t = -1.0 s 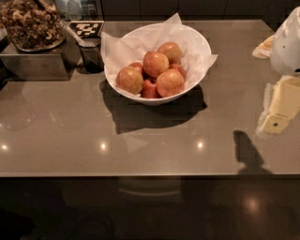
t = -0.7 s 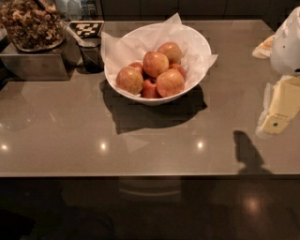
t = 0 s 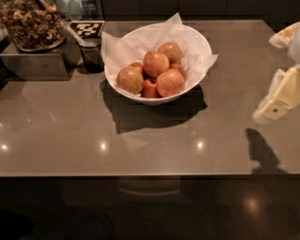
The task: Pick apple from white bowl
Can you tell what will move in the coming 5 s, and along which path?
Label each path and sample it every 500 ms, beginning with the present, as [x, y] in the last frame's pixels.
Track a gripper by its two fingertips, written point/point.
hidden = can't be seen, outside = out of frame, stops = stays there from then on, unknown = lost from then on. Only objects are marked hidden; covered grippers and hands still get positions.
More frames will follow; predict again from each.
robot gripper: [256, 119]/[271, 41] [244, 95]/[270, 40] [240, 82]/[256, 52] [220, 82]/[225, 69] [193, 86]/[199, 71] [178, 83]/[188, 57] [175, 71]/[186, 46] [173, 75]/[184, 50] [171, 79]/[181, 55] [164, 87]/[178, 59] [164, 84]/[177, 57]

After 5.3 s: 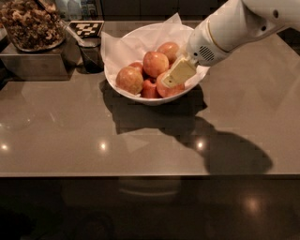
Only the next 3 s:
red-yellow apple: [170, 83] [170, 83] [170, 83] [170, 83] [170, 83] [172, 81] [177, 76]
robot gripper: [163, 83]/[177, 55] [165, 85]/[179, 60] [165, 91]/[180, 66] [162, 92]/[176, 70] [162, 93]/[173, 74] [164, 91]/[176, 72] [172, 85]/[183, 66]

